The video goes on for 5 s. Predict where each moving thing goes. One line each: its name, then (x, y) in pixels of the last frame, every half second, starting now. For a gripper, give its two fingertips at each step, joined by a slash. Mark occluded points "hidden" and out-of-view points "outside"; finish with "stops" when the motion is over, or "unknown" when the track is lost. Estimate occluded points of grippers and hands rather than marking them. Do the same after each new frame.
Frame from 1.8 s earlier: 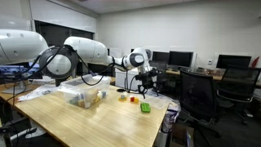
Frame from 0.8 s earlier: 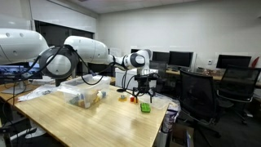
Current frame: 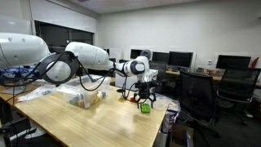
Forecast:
gripper: (152, 108)/(139, 108) (153, 110)/(140, 111) (149, 112)/(144, 112) (151, 111)/(147, 111) (155, 107)/(143, 109) (151, 106)/(139, 107) (151, 106)/(139, 107) (151, 106)/(139, 107) (150, 105)/(138, 106) (154, 103)/(142, 105) (155, 108)/(142, 109)

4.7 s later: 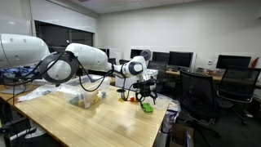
green toy car: (147, 107) (147, 107) (147, 106) (148, 102) (149, 91) (147, 79) (137, 71) (122, 74) (123, 69) (128, 69) (132, 70)
gripper: (155, 104)/(143, 106) (155, 109)/(142, 111) (154, 110)/(144, 111) (154, 105)/(145, 106) (155, 94)/(146, 95) (152, 82)/(144, 82) (140, 75)/(133, 75) (125, 77)/(118, 77) (127, 72)/(120, 71) (133, 73)/(126, 72) (138, 74)/(130, 73)

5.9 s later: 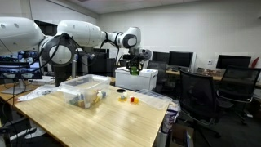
green toy car: (134, 71) (134, 71) (134, 71) (130, 70) (128, 64) (132, 58) (140, 55) (154, 64) (165, 78) (157, 89) (148, 71)
gripper: (138, 75)/(131, 74) (138, 75)/(131, 74) (139, 75)/(131, 74) (136, 74)/(129, 73) (130, 69)/(123, 69) (132, 58)/(126, 59) (144, 54)/(138, 57) (158, 63)/(152, 68) (170, 75)/(164, 82) (163, 90)/(155, 94) (153, 73)/(146, 75)

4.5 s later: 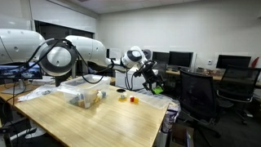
green toy car: (157, 90) (149, 72) (128, 63) (108, 55) (106, 54) (100, 46) (98, 47) (98, 50) stops
gripper: (164, 90)/(155, 94) (154, 74)/(147, 76) (131, 63)/(124, 64) (113, 58)/(107, 58) (108, 55)/(102, 55) (104, 46)/(98, 47) (102, 48)/(96, 48) (102, 52)/(96, 51) stops

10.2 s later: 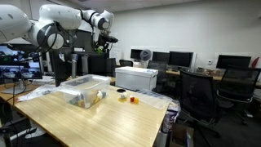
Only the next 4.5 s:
green toy car: (99, 50) (99, 52) (99, 53) (97, 56) (91, 61) (86, 64) (85, 65) (86, 70) (82, 68) (77, 64)
gripper: (103, 52)/(96, 52) (103, 52)/(96, 52) (103, 53)/(97, 53) (101, 59)/(95, 57) (94, 65)/(87, 60) (89, 69)/(83, 63) (85, 69)/(80, 63) (88, 75)/(82, 69) (83, 73)/(78, 67) (79, 67)/(73, 61)

